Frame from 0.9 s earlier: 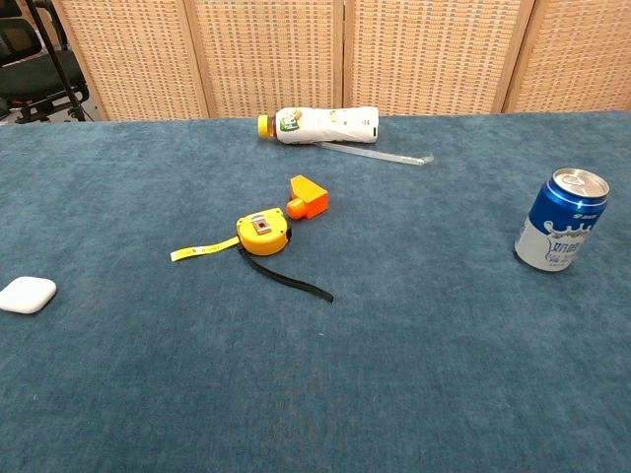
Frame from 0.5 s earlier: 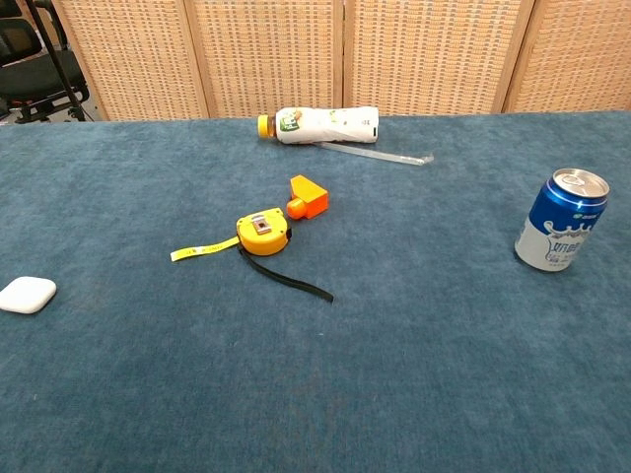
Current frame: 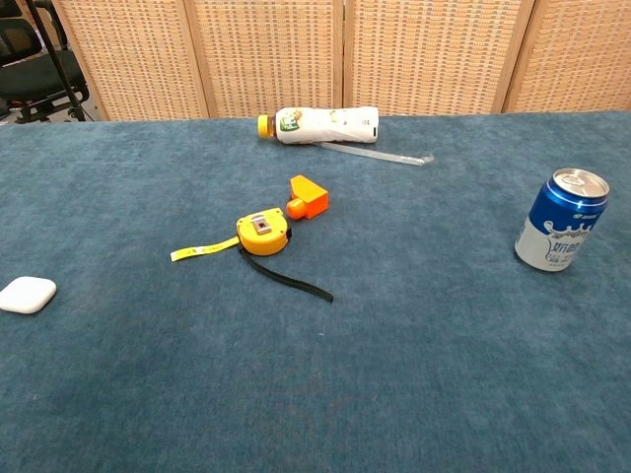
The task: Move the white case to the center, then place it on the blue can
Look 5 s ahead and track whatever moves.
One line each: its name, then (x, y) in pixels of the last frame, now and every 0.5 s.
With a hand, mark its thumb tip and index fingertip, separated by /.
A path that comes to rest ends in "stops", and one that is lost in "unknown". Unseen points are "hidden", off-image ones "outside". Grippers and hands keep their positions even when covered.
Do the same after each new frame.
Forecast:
white earbud case: (27, 295) (27, 295) (24, 296) (73, 250) (234, 208) (342, 269) (358, 289) stops
left robot hand: outside (0, 322)/(51, 259) (13, 319)/(54, 280) (64, 273)/(106, 238) (231, 233)/(266, 199) (340, 291)/(366, 260) (324, 280)/(376, 170) (37, 158)/(66, 16) outside outside outside
right robot hand: outside outside outside outside outside outside outside outside outside (421, 307)/(347, 223) (370, 315)/(326, 254)

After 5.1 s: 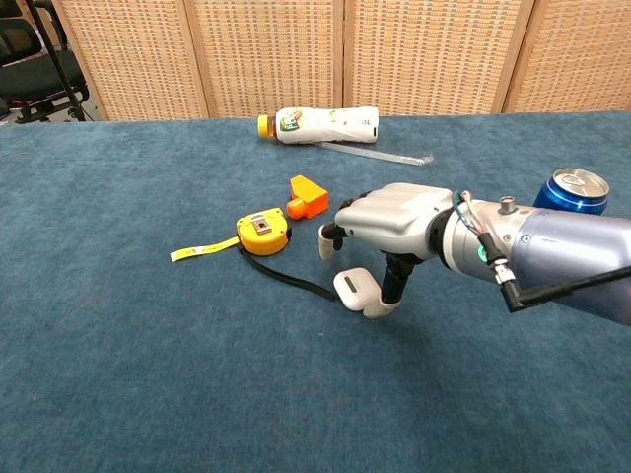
white earbud case: (358, 289) (356, 284) (344, 240) (515, 71) (596, 141) (581, 170) (582, 175) (580, 163) (577, 167) stops
right robot hand: (366, 313)/(326, 257) (352, 310)/(331, 275) (339, 268)/(317, 228) (508, 99)/(485, 59) (591, 163)/(562, 129) (578, 191)/(549, 158) (579, 195)/(550, 162) (580, 175)/(545, 153) (584, 185)/(538, 149) (588, 188)/(535, 141) outside

